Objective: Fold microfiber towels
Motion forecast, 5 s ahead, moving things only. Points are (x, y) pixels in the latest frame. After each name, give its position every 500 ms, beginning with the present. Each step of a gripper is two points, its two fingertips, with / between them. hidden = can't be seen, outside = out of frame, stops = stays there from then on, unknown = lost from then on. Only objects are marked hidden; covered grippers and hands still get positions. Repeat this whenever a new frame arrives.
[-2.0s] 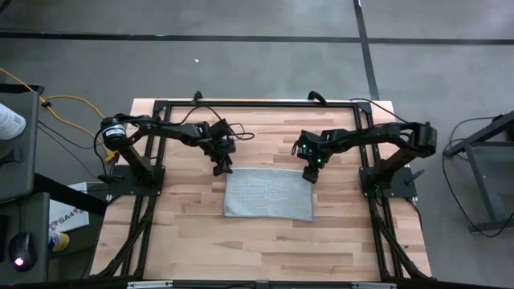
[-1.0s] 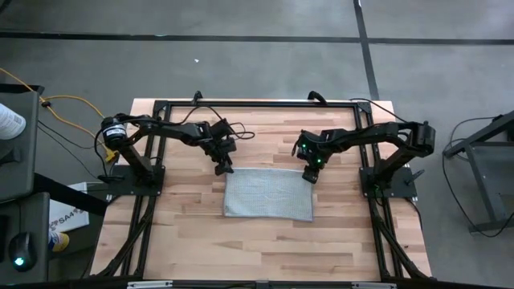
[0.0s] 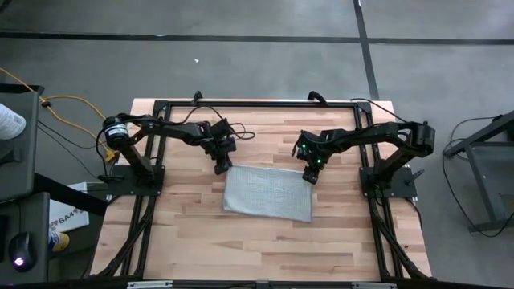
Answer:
light blue microfiber towel: (268, 192) (268, 193) (267, 193) (267, 193) (267, 193) (267, 193) (267, 193) (268, 196) (268, 198) (268, 200) (269, 203)
robot's left gripper: (229, 168)/(229, 169) (228, 170)/(229, 171) (228, 168)/(228, 174) (228, 165)/(228, 172) (227, 168)/(227, 174) (227, 171)/(227, 171) (227, 171)/(227, 171) (227, 172)/(227, 172) (226, 176)/(226, 176) (227, 181)/(227, 181) (230, 189)/(230, 189)

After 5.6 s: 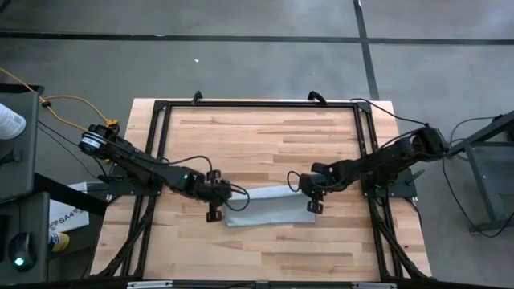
robot's left gripper: (228, 199)/(228, 199) (229, 204)/(229, 204) (229, 213)/(229, 213) (228, 218)/(228, 218) (228, 219)/(228, 219) (228, 219)/(228, 219) (227, 220)/(227, 220) (227, 219)/(227, 221) (227, 218)/(227, 222) (230, 219)/(229, 227) (228, 210)/(227, 218)
robot's right gripper: (307, 193)/(307, 193) (309, 202)/(309, 202) (308, 207)/(308, 207) (311, 212)/(311, 212) (312, 215)/(312, 214) (311, 215)/(311, 215) (311, 219)/(311, 219) (310, 222)/(310, 219) stops

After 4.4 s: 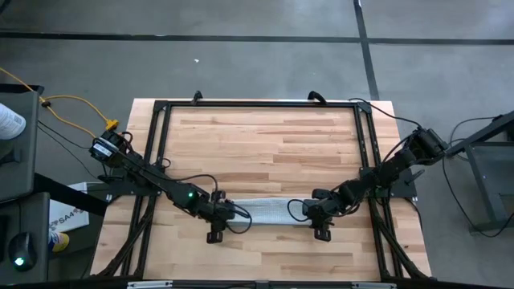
light blue microfiber towel: (269, 211) (269, 211) (269, 211) (269, 211) (269, 211) (269, 210) (267, 207) (265, 202) (267, 196) stops
robot's left gripper: (230, 219)/(229, 227) (228, 210)/(227, 218) (231, 202)/(230, 209) (230, 209)/(230, 209) (231, 210)/(231, 211) (231, 213)/(231, 213) (234, 217)/(234, 217) (242, 225)/(242, 225) (253, 226)/(253, 226) (259, 223)/(259, 223) (258, 223)/(258, 223)
robot's right gripper: (310, 227)/(310, 220) (309, 227)/(309, 219) (303, 219)/(303, 215) (303, 216)/(303, 216) (305, 215)/(305, 215) (306, 216)/(306, 216) (300, 203)/(300, 203) (295, 184)/(295, 184) (289, 172)/(289, 172) (281, 163)/(281, 163) (286, 167)/(286, 167)

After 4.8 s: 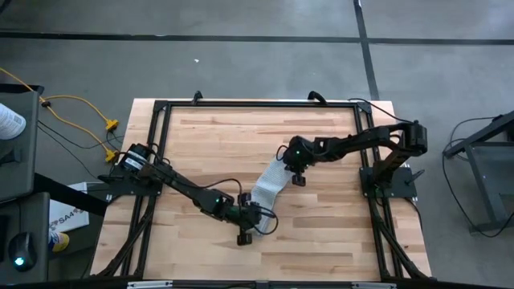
robot's left gripper: (259, 222)/(259, 222) (258, 227)/(258, 227) (259, 227)/(259, 227) (264, 225)/(264, 225) (272, 225)/(272, 225) (274, 225)/(274, 225) (272, 227)/(272, 227) (276, 229)/(276, 229) (282, 225)/(282, 225) (267, 201)/(267, 201) (261, 178)/(261, 178)
robot's right gripper: (285, 168)/(285, 168) (283, 167)/(283, 167) (282, 161)/(282, 161) (281, 160)/(281, 160) (280, 159)/(280, 159) (279, 159)/(279, 159) (278, 160)/(278, 160) (277, 159)/(277, 159) (276, 157)/(276, 157) (282, 145)/(282, 145) (288, 144)/(288, 144)

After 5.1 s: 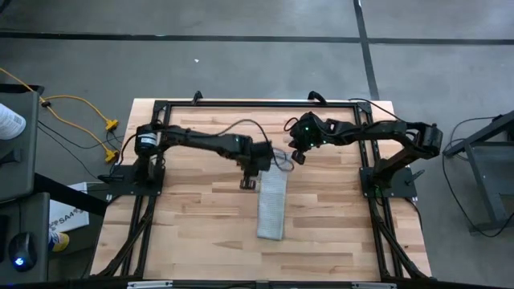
robot's left gripper: (257, 174)/(257, 174) (249, 160)/(249, 160) (248, 153)/(248, 153) (250, 155)/(250, 156) (246, 162)/(245, 165) (253, 159)/(252, 161) (254, 158)/(253, 161) (257, 156)/(256, 158) (260, 159)/(260, 161) (261, 160)/(263, 164) (258, 152)/(262, 158)
robot's right gripper: (289, 144)/(289, 144) (294, 149)/(294, 149) (295, 149)/(295, 149) (296, 153)/(297, 153) (290, 161)/(294, 157) (285, 156)/(291, 152) (279, 160)/(284, 157) (280, 161)/(285, 158) (280, 161)/(284, 158) (278, 164)/(282, 160) (278, 167)/(281, 163)

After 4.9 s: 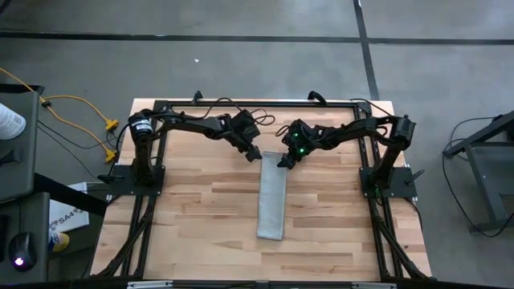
robot's right gripper: (278, 167)/(281, 163) (278, 163)/(281, 159) (278, 159)/(282, 155) (280, 159)/(284, 156) (284, 155)/(289, 152) (284, 158)/(288, 154) (283, 159)/(288, 155) (280, 160)/(284, 156) (282, 159)/(283, 158) (281, 162)/(282, 162) (281, 164)/(281, 163)

